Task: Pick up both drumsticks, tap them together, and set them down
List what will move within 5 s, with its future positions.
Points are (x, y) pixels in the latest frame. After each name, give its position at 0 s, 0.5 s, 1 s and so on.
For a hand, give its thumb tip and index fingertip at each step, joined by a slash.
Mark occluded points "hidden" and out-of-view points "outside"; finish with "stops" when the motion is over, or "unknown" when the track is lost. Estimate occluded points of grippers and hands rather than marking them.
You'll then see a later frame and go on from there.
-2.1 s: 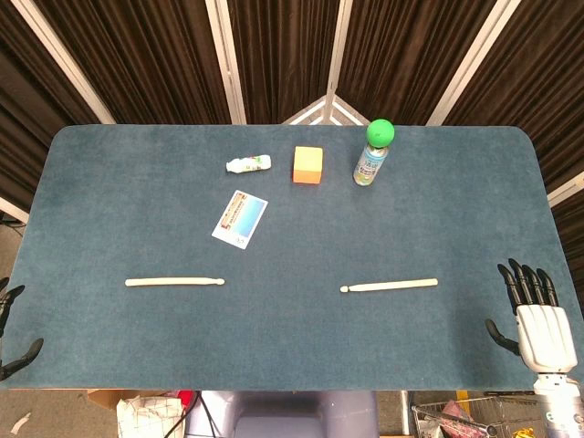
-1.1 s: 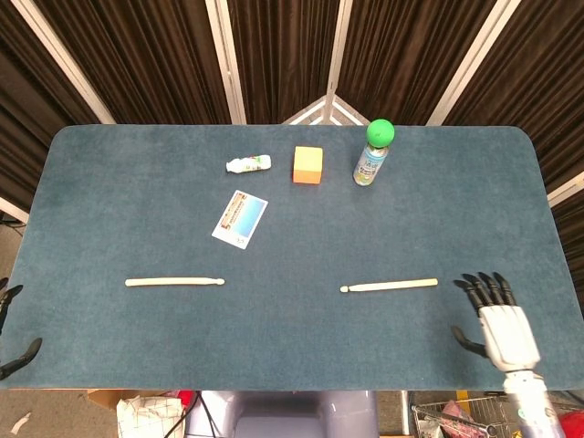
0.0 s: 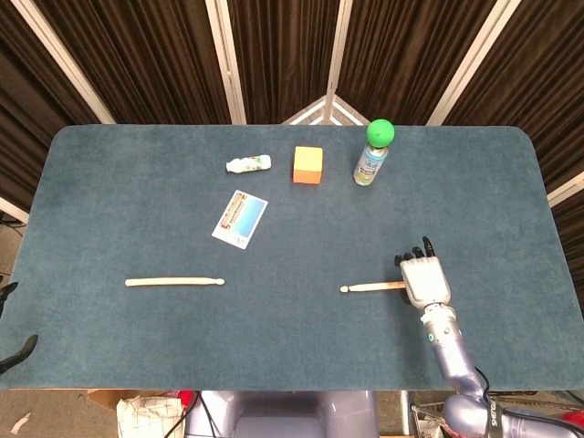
left robot hand: (36, 336)/(16, 284) (42, 336)/(26, 285) (42, 336)/(24, 284) (42, 336)/(25, 284) (43, 336)/(26, 285) (43, 336)/(26, 285) stops
right robot hand: (404, 293)/(397, 263) (408, 295)/(403, 270) (400, 295)/(395, 272) (397, 294)/(391, 272) (394, 293)/(388, 271) (391, 292)/(385, 271) (388, 292)/(383, 271) (387, 292)/(381, 272) (386, 292)/(381, 274) stops

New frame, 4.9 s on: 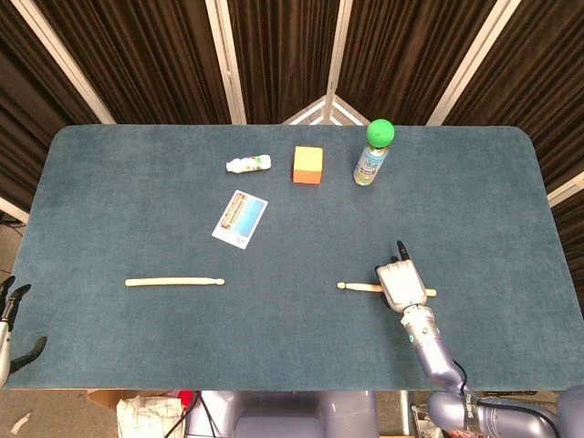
wooden drumstick: (387, 289) (382, 287) (387, 265) (405, 246) (412, 238) (415, 237) (412, 238) (410, 240) (411, 244) stops
left robot hand: (46, 338)/(30, 286) (47, 337)/(32, 285) (53, 333)/(40, 281) (64, 318)/(59, 269) (66, 297)/(66, 257) (106, 290)/(108, 261) (134, 289)/(136, 266) (143, 287)/(144, 267) (153, 285)/(155, 267) (161, 285)/(163, 272) (162, 285)/(163, 275)
right robot hand: (383, 294)/(378, 276) (379, 292)/(375, 276) (380, 267)/(384, 256) (403, 252)/(412, 247) (410, 243)/(421, 240) (413, 243)/(424, 240) (409, 244)/(420, 241) (407, 245)/(417, 241) (405, 246)/(413, 240) stops

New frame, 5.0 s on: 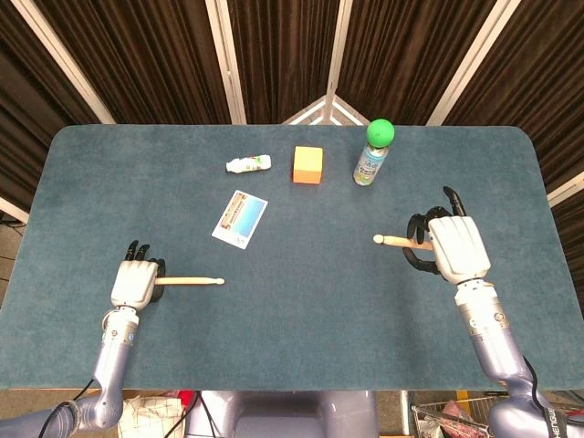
wooden drumstick: (414, 244) (418, 243) (418, 243) (415, 243) (413, 239) (408, 236) (398, 237) (385, 235) (362, 224) (338, 238) (323, 253)
wooden drumstick: (175, 282) (177, 282) (172, 283) (170, 279) (170, 270) (179, 261) (205, 252) (225, 249) (246, 257) (256, 259) (269, 262)
left robot hand: (162, 285)/(163, 275) (164, 286)/(165, 275) (160, 287)/(162, 276) (156, 284)/(158, 273) (157, 278)/(157, 266) (166, 270)/(165, 257) (190, 261)/(187, 249) (208, 256)/(205, 245) (229, 262)/(226, 251) (242, 264)/(238, 254) (255, 267)/(251, 257)
right robot hand: (404, 248)/(410, 237) (407, 247)/(412, 236) (407, 247)/(412, 236) (404, 247)/(411, 236) (403, 244)/(409, 233) (400, 241)/(405, 230) (392, 242)/(397, 232) (380, 240)/(384, 230) (360, 230)/(364, 220) (336, 243)/(340, 233) (323, 260)/(325, 247)

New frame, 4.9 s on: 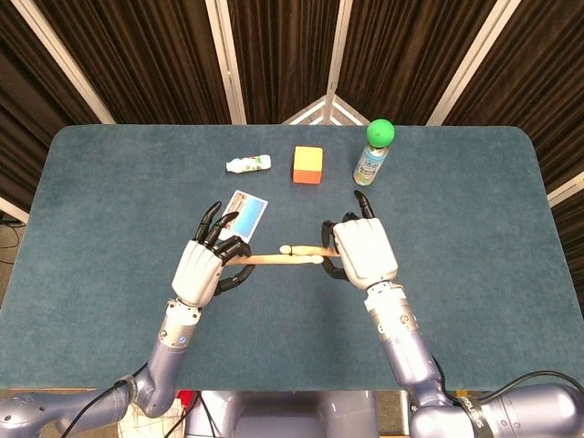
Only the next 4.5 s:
wooden drumstick: (322, 252) (327, 255) (338, 254) (395, 246) (417, 253) (417, 259) (408, 262) (403, 268) (391, 276) (391, 276)
wooden drumstick: (266, 260) (280, 269) (268, 266) (206, 271) (167, 282) stops
left robot hand: (253, 265)/(248, 255) (266, 275)/(263, 265) (254, 271)/(250, 261) (188, 277)/(186, 266) (150, 283)/(150, 271) (139, 288)/(142, 273) (135, 291)/(135, 273) (133, 296)/(132, 277) (137, 306)/(136, 278) (130, 318)/(123, 271)
right robot hand: (324, 259)/(326, 246) (319, 265)/(320, 251) (327, 261)/(330, 249) (385, 250)/(390, 239) (409, 258)/(412, 247) (410, 265)/(412, 254) (402, 271)/(398, 253) (393, 278)/(389, 250) (391, 281)/(391, 230) (405, 292)/(410, 230)

